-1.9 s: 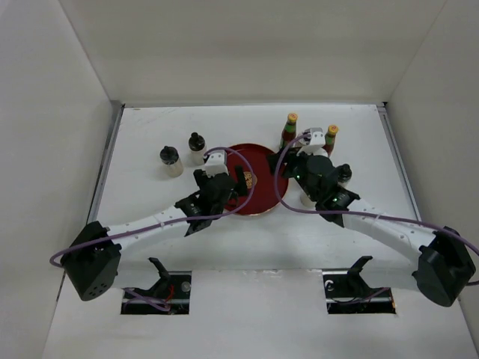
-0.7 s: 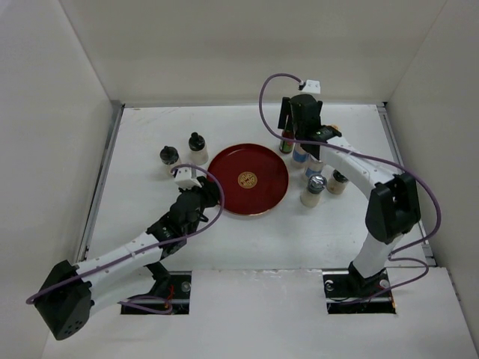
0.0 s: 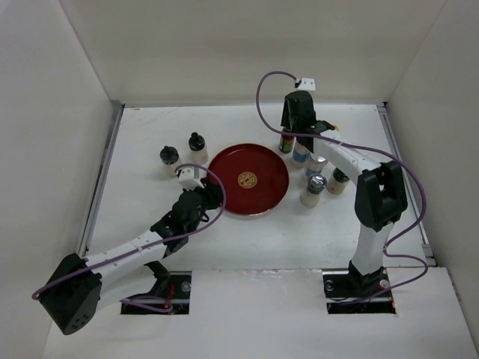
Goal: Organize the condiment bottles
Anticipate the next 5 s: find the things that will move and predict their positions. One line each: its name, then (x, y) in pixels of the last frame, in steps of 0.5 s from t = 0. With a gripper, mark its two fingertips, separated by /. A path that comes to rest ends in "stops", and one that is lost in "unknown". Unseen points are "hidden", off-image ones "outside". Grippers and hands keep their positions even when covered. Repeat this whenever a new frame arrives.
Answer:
yellow-capped sauce bottle: (289, 134) (288, 121) (255, 133) (249, 141) stops
yellow-capped sauce bottle: (328, 146) hidden (328, 146) (328, 146) (328, 146) hidden hidden hidden hidden (328, 135) (312, 124)
robot's right gripper: (287, 115)/(297, 116) (286, 104)/(296, 104) (252, 110)/(262, 109) (246, 123)/(255, 121) (237, 121)/(256, 119) (299, 107)/(308, 109) (321, 123)/(340, 128) (327, 132)/(338, 135) (327, 126)/(339, 129) (329, 123)/(339, 125) (323, 102)/(334, 104)

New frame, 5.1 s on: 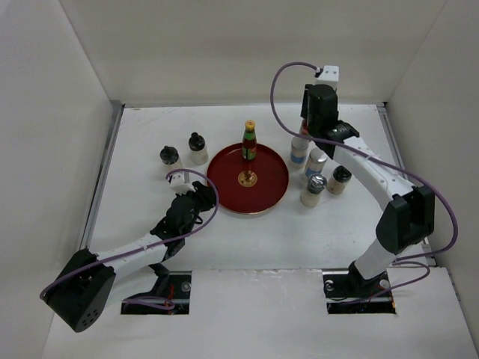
yellow-capped sauce bottle: (308, 120) (282, 134) (264, 141) (262, 147) stops
blue-labelled shaker with silver lid: (299, 151) (296, 150) (301, 149) (301, 148) (302, 148) (301, 150) (301, 150) (288, 147) (275, 162) stops
robot's right gripper: (310, 101)/(321, 102) (280, 108)/(291, 107) (260, 122)/(270, 120) (259, 131)/(269, 130) (271, 125)/(294, 126) (296, 134)/(319, 137) (296, 134)/(312, 135) (287, 128)/(304, 128) (270, 150)/(286, 149) (284, 143)/(308, 144) (307, 147)/(332, 151)

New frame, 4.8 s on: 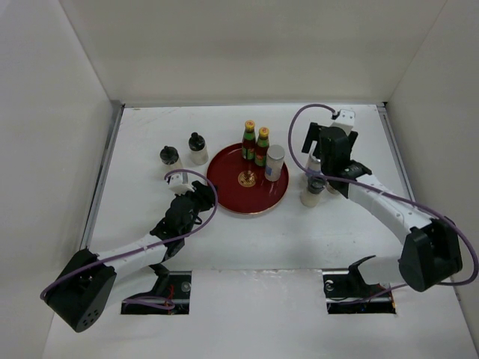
blue-labelled shaker with silver lid: (315, 165) (315, 165) (314, 142) (268, 166) (249, 174) (249, 170) stops
spice grinder with clear lid: (313, 191) (313, 191) (313, 191) (313, 191) (313, 191) (313, 191) (313, 191) (313, 191) (313, 191) (313, 191) (287, 183)
robot's left gripper: (207, 188)/(215, 186) (207, 188)/(215, 186) (207, 188)/(216, 186) (204, 166)/(213, 162) (187, 126)/(197, 119) (195, 126)/(206, 118) (195, 126)/(206, 118) (196, 137)/(207, 129) (213, 181)/(222, 179) (217, 185)/(226, 184) (217, 185)/(227, 184)
robot's right gripper: (310, 139)/(336, 144) (310, 151)/(327, 154) (312, 128)/(331, 131) (253, 150)/(272, 144) (238, 163)/(254, 157) (238, 156)/(259, 150) (248, 144)/(270, 140) (305, 150)/(328, 154) (306, 175)/(332, 179) (306, 183)/(325, 186) (290, 175)/(310, 175)

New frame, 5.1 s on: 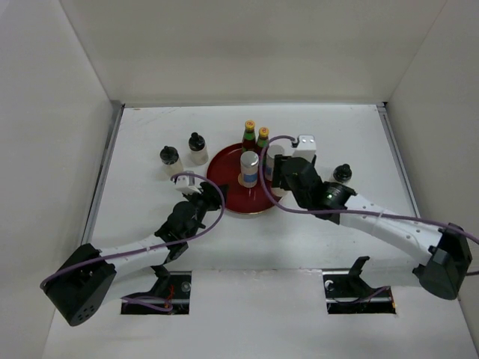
spice grinder with clear lid: (281, 181) (255, 187) (243, 195) stops
black-capped tan spice jar: (339, 179) (339, 179) (339, 179) hidden hidden hidden (303, 174) (278, 182) (271, 185) stops
robot's left gripper: (215, 185)/(226, 183) (212, 184)/(222, 183) (212, 184)/(223, 183) (209, 184)/(221, 182) (207, 183)/(219, 181) (204, 183)/(216, 179) (204, 183)/(216, 180) (202, 182)/(213, 179) (201, 182)/(212, 178) (201, 153)/(211, 147) (207, 156)/(218, 150)
robot's right gripper: (274, 170)/(294, 169) (244, 181)/(263, 178) (232, 189)/(253, 184) (272, 163)/(296, 164) (328, 160)/(353, 170) (335, 169)/(353, 176) (315, 166)/(332, 171) (270, 175)/(287, 176) (258, 177)/(283, 177) (267, 161)/(293, 163) (275, 159)/(301, 162)

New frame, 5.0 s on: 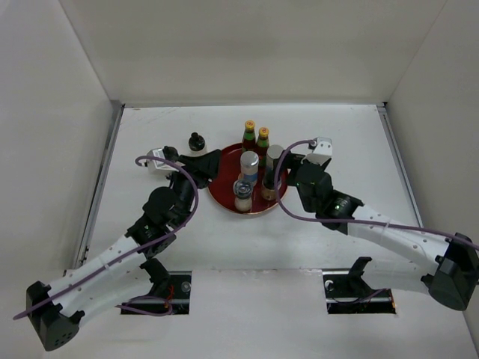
black-capped white spice jar: (198, 149) hidden hidden hidden hidden hidden (221, 139) (230, 158) stops
robot's left gripper: (207, 156)/(218, 150) (199, 151)/(211, 145) (195, 143)/(214, 137) (186, 140)/(205, 136) (185, 141)/(205, 136) (189, 144)/(205, 141) (207, 132)/(224, 129) (219, 151)/(235, 150) (216, 150)/(236, 148) (178, 157)/(200, 150) (153, 168)/(174, 157)
robot's right gripper: (275, 159)/(301, 162) (277, 157)/(303, 159) (282, 166)/(300, 166) (281, 168)/(301, 169) stops

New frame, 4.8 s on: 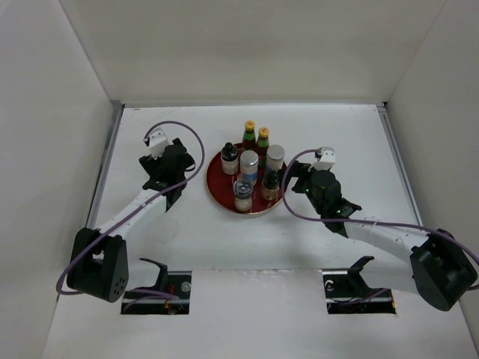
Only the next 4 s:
black-capped beige spice jar: hidden hidden hidden hidden (204, 160) (219, 181) stops
robot's left gripper: (157, 166)/(179, 155) (155, 165)/(176, 154) (156, 155)/(177, 145) (162, 155)/(177, 148) (183, 150)/(201, 146) (206, 172)/(224, 170) (208, 174)/(226, 173) (200, 163)/(228, 159) (166, 175)/(192, 162)
robot's right gripper: (279, 170)/(301, 172) (278, 170)/(299, 172) (277, 171)/(299, 172) (277, 171)/(299, 172) (277, 170)/(299, 172) (277, 170)/(299, 171) (277, 171)/(299, 172) (278, 171)/(300, 172) (288, 164)/(311, 169)

